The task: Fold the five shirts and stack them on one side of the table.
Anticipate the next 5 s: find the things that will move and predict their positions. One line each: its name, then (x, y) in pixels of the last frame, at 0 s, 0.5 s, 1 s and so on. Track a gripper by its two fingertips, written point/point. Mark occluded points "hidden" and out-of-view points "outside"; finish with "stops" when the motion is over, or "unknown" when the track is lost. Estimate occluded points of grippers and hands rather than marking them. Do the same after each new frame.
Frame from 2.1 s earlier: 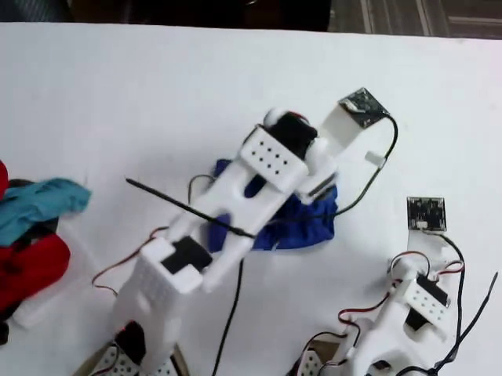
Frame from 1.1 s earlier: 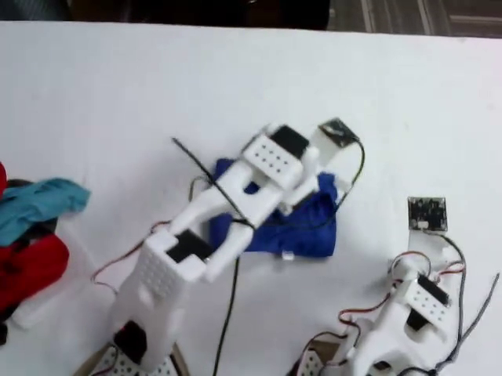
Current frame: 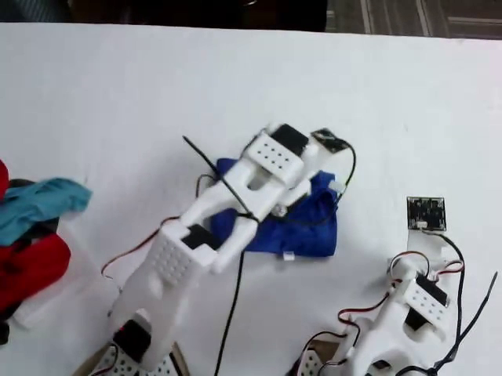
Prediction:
left gripper: (268, 197)/(277, 205) (292, 167)/(300, 174) (292, 154)/(302, 160) (272, 147)/(284, 154) (252, 141)/(265, 147) (231, 135)/(247, 141) (140, 183)/(156, 186) (131, 225)/(145, 227) (132, 233)/(147, 236) stops
right gripper: (395, 277)/(407, 278) (395, 277)/(407, 278) (395, 277)/(407, 278) (394, 268)/(407, 269) (394, 260)/(408, 261) (394, 252)/(408, 252) (334, 236)/(349, 231) (323, 219)/(341, 214) (312, 220)/(330, 214) (313, 221)/(326, 216) (315, 223)/(325, 219)

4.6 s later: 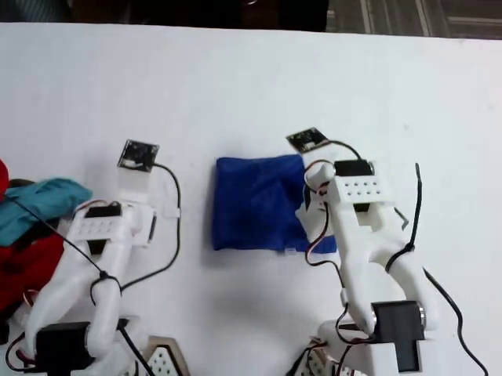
left gripper: (133, 237)/(147, 239) (133, 237)/(147, 239) (133, 237)/(147, 239) (133, 237)/(147, 239) (133, 237)/(147, 239) (141, 229)/(156, 233) (208, 237)/(220, 243) (205, 232)/(217, 238) (185, 223)/(198, 228) (165, 215)/(179, 219) (125, 225)/(141, 227)
right gripper: (313, 222)/(325, 217) (315, 223)/(325, 219) (330, 214)/(339, 211) (336, 222)/(345, 219) (334, 234)/(344, 231) (344, 207)/(358, 203) (327, 173)/(343, 170) (324, 170)/(341, 167) (323, 175)/(341, 172) (322, 181)/(342, 178) (310, 194)/(328, 191)

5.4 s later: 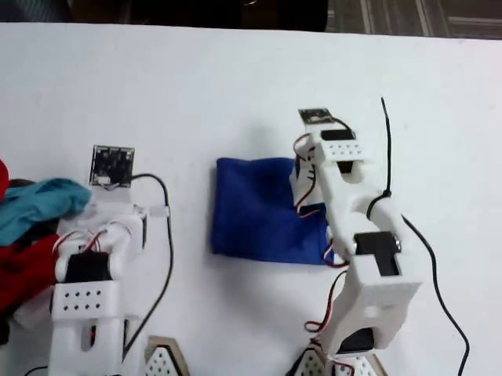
blue shirt: (273, 211) (273, 211) (335, 179) (396, 147) (414, 141) (421, 140) stops
red shirt: (24, 262) (24, 262) (24, 262) (24, 262) (24, 262) (24, 262) (24, 262) (24, 262) (24, 260) (27, 245) (37, 216)
left gripper: (122, 228)/(138, 230) (122, 228)/(138, 230) (123, 230)/(139, 232) (124, 233)/(140, 234) (109, 225)/(129, 222) (90, 215)/(114, 207) outside outside outside outside (27, 164)/(39, 157)
right gripper: (305, 198)/(321, 195) (306, 201)/(315, 198) (367, 171)/(377, 169) (429, 141)/(438, 139) (450, 131)/(462, 129) (462, 126)/(476, 124) (426, 160)/(440, 157) (377, 205)/(391, 200) (350, 241)/(364, 235) (340, 251)/(354, 245) (335, 261)/(347, 255)

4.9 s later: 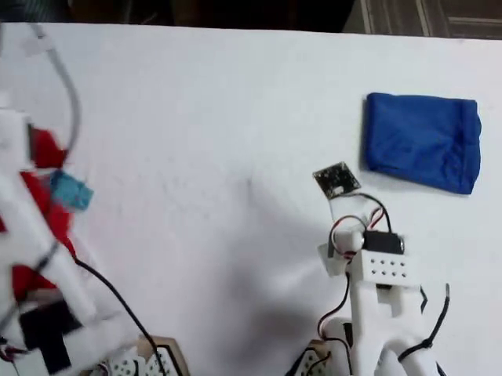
red shirt: (33, 215) (51, 217) (70, 219) (77, 219) (78, 219) (77, 215) (220, 199) (227, 206) (235, 213) (239, 210) (218, 204)
left gripper: (24, 157)/(35, 150) (42, 191)/(56, 184) (61, 225)/(78, 218) (67, 251)/(79, 244) (64, 252)/(77, 251) (106, 197)/(118, 199) (188, 179)/(201, 186) (176, 204)/(187, 210) (163, 229)/(174, 233) (140, 230)/(151, 232) (100, 196)/(112, 195)
right gripper: (334, 260)/(347, 254) (338, 263)/(351, 258) (343, 267)/(355, 262) (344, 268)/(356, 264) (344, 268)/(356, 264) (344, 268)/(356, 264) (345, 269)/(357, 266) (326, 262)/(338, 256) (306, 255)/(320, 246) (261, 284)/(276, 268) (255, 276)/(263, 266)

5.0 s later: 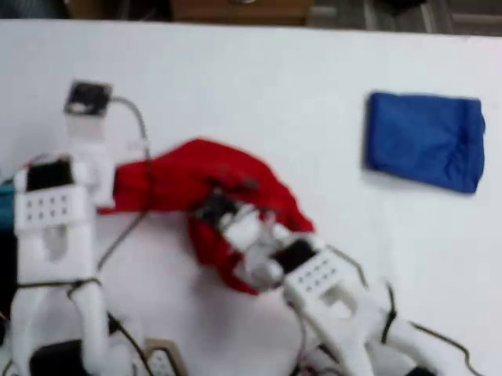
red shirt: (218, 204) (221, 204) (218, 202) (215, 200) (211, 199) (207, 199) (196, 196) (214, 201) (225, 202) (231, 200) (237, 198)
left gripper: (100, 196)/(112, 195) (88, 186)/(100, 185) (83, 185)/(95, 184) (79, 184)/(90, 182) (75, 184)/(86, 182) (71, 186)/(82, 184) (64, 180)/(76, 177) (90, 199)/(101, 197) (106, 209)/(118, 209) (116, 214)/(130, 216) (125, 218)/(141, 223)
right gripper: (255, 276)/(263, 266) (315, 213)/(326, 208) (271, 231)/(282, 222) (226, 250)/(237, 235) (220, 247)/(230, 233) (240, 230)/(249, 220) (275, 211)/(285, 204) (309, 213)/(318, 205) (324, 208)/(333, 201) (326, 200)/(336, 194) (328, 191)/(338, 186)

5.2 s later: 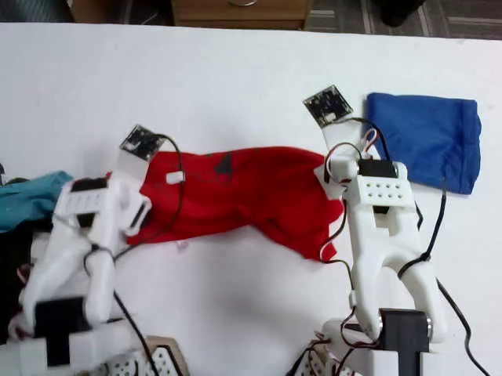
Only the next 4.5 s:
left gripper: (129, 220)/(146, 226) (127, 182)/(144, 189) (120, 195)/(132, 206) (135, 210)/(149, 219) (136, 210)/(148, 218) (135, 213)/(144, 219) (130, 217)/(140, 222) (132, 222)/(141, 227) stops
right gripper: (329, 188)/(339, 183) (331, 190)/(340, 185) (331, 189)/(340, 184) (331, 189)/(340, 184) (331, 190)/(341, 185) (342, 185)/(355, 181) (361, 177)/(379, 174) (340, 214)/(358, 210) (320, 222)/(340, 219) (322, 208)/(339, 205)

